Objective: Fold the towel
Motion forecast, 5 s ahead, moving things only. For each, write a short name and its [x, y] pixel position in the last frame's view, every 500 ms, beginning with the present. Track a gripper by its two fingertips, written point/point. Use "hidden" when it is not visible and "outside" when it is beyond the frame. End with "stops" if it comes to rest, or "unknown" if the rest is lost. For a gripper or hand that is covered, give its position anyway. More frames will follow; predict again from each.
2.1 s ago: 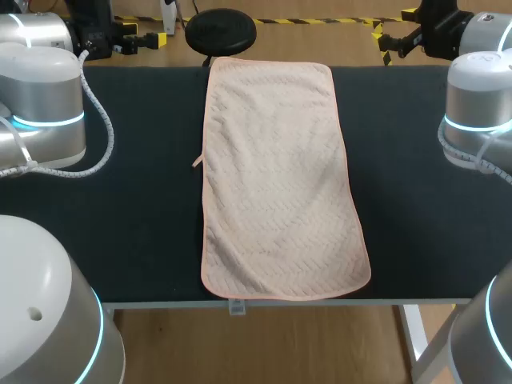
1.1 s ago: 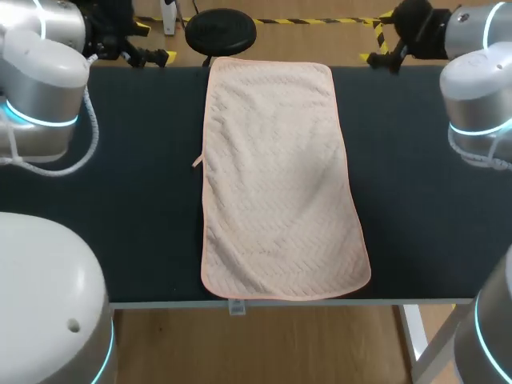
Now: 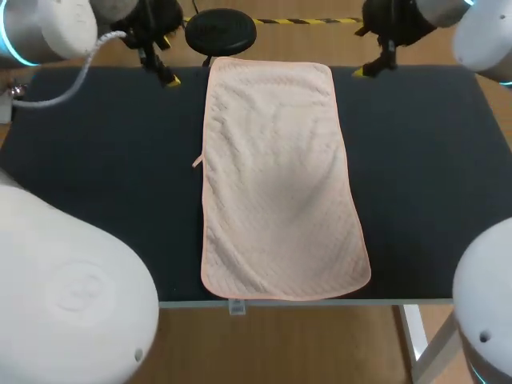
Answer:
robot's left gripper: [171, 51]/[179, 82] [190, 78]/[192, 107] [203, 89]/[207, 117] [211, 107]/[214, 134] [223, 121]/[225, 147] [223, 122]/[225, 148] [225, 133]/[226, 159] [226, 135]/[227, 162] [226, 142]/[226, 168] [226, 144]/[227, 169] [226, 152]/[226, 160]
robot's right gripper: [354, 76]/[354, 41] [338, 102]/[342, 69] [336, 117]/[337, 87] [336, 131]/[334, 102] [336, 143]/[331, 114] [334, 143]/[330, 114] [330, 154]/[326, 126] [330, 160]/[327, 134] [330, 163]/[327, 138] [329, 165]/[327, 140] [329, 157]/[328, 149]

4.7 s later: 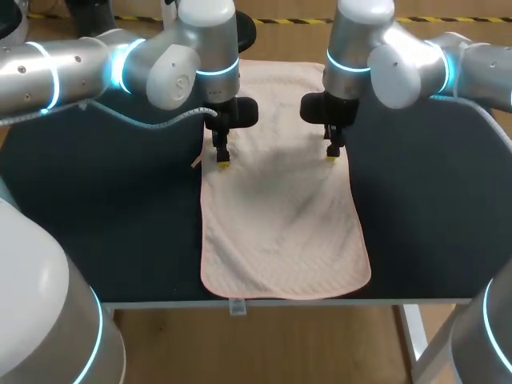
pink towel: [279, 181] [279, 176] [277, 169] [272, 118] [268, 64] [271, 47] [274, 84] [273, 104] [272, 125] [271, 132] [270, 131]
robot's left gripper: [225, 147]/[226, 166] [226, 152]/[226, 153] [223, 122]/[223, 122] [212, 42]/[212, 43] outside outside [212, 54]/[213, 55] [206, 94]/[206, 95] [218, 115]/[218, 116] [221, 98]/[221, 98] [220, 96]/[223, 102]
robot's right gripper: [329, 162]/[327, 143] [328, 150]/[328, 149] [332, 120]/[332, 119] [334, 53]/[334, 53] outside outside [335, 42]/[335, 41] [338, 89]/[338, 89] [333, 108]/[333, 107] [329, 104]/[329, 103] [326, 99]/[324, 92]

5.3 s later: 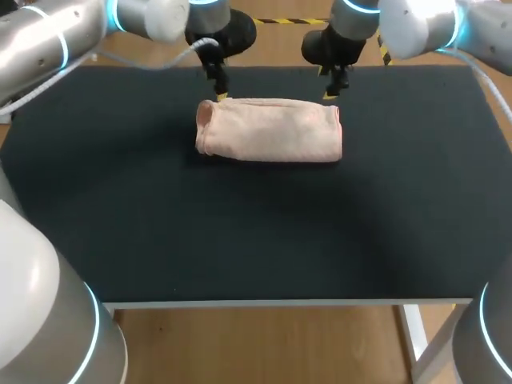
robot's left gripper: [215, 81]/[223, 97] [206, 72]/[213, 95] [194, 82]/[195, 106] [190, 87]/[188, 111] stops
robot's right gripper: [326, 100]/[322, 80] [335, 95]/[330, 65] [337, 101]/[333, 70] [341, 104]/[334, 72] [340, 100]/[334, 68] [325, 99]/[335, 70] [328, 108]/[351, 90] [329, 115]/[357, 114] [323, 121]/[348, 132] [322, 125]/[346, 134] [317, 126]/[340, 136]

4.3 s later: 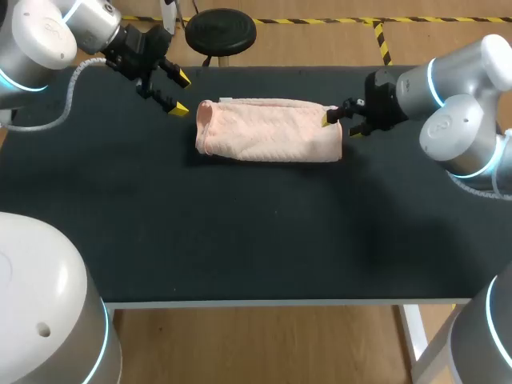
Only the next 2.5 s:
pink towel: [270, 130] [269, 130] [269, 130] [267, 129] [254, 125] [234, 123]
robot's right gripper: [322, 125]/[346, 134] [319, 128]/[343, 137] [311, 127]/[333, 137] [313, 122]/[320, 125] [276, 102]/[278, 102] [213, 101]/[215, 102]

